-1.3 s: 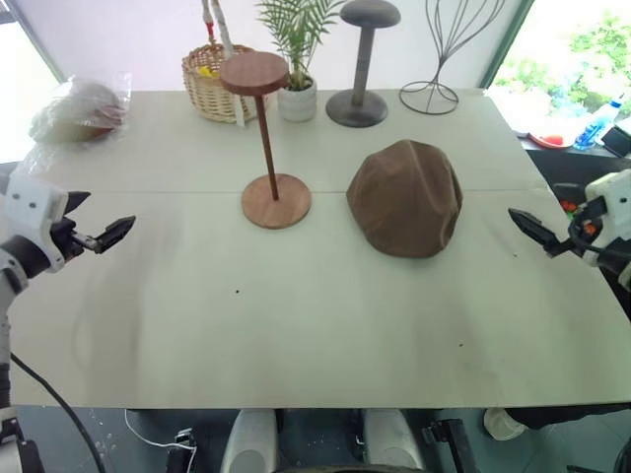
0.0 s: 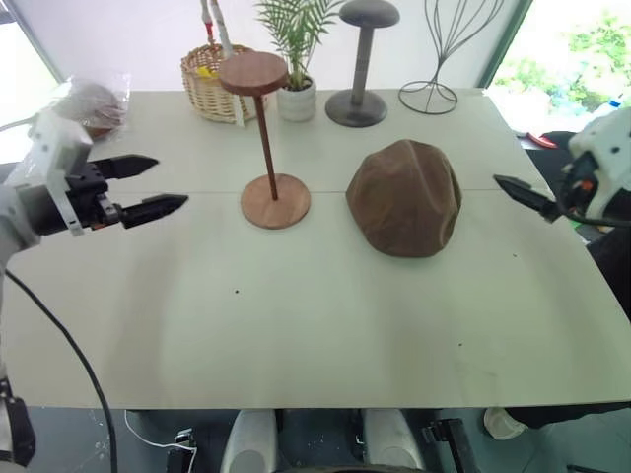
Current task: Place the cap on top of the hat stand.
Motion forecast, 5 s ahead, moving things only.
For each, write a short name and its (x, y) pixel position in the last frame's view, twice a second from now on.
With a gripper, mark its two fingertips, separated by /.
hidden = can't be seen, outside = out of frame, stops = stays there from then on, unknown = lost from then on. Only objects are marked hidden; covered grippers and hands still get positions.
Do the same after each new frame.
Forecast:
brown flat cap: (403, 198) (403, 198) (403, 198) (399, 198) (401, 197) (394, 140) (289, 53) (243, 62) (247, 98) (251, 101) (255, 102)
left gripper: (160, 162)/(189, 197) (238, 202)/(237, 251) (248, 205)/(245, 254) (250, 198)/(249, 248) (253, 196)/(253, 245) (224, 164)/(237, 207) (183, 146)/(206, 187) (164, 142)/(191, 181) (166, 138)/(193, 177) (179, 134)/(204, 177) (200, 124)/(223, 183)
right gripper: (539, 155)/(492, 176) (442, 211)/(422, 247) (416, 215)/(404, 252) (403, 218)/(398, 242) (403, 221)/(400, 233) (402, 140)/(400, 154) (325, 41)/(325, 59) (281, 63)/(288, 83) (281, 103)/(291, 137) (322, 117)/(322, 167) (404, 125)/(397, 180)

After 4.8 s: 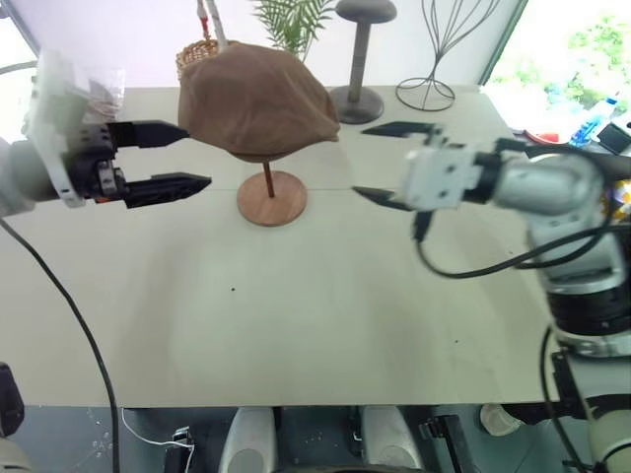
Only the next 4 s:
brown flat cap: (256, 102) (254, 102) (254, 102) (254, 101) (248, 98) (240, 85) (241, 55) (248, 95) (253, 107)
left gripper: (190, 133)/(212, 180) (218, 117)/(238, 184) (256, 117)/(259, 178) (278, 115)/(277, 169) (283, 130)/(280, 149) (263, 105)/(259, 125) (227, 52)/(221, 83) (226, 110)/(221, 129) (208, 98)/(231, 167)
right gripper: (360, 131)/(351, 187) (440, 116)/(435, 171) (438, 102)/(432, 157) (431, 109)/(423, 164) (428, 111)/(420, 168) (426, 112)/(418, 170) (423, 118)/(415, 173) (427, 119)/(418, 171) (432, 105)/(425, 160)

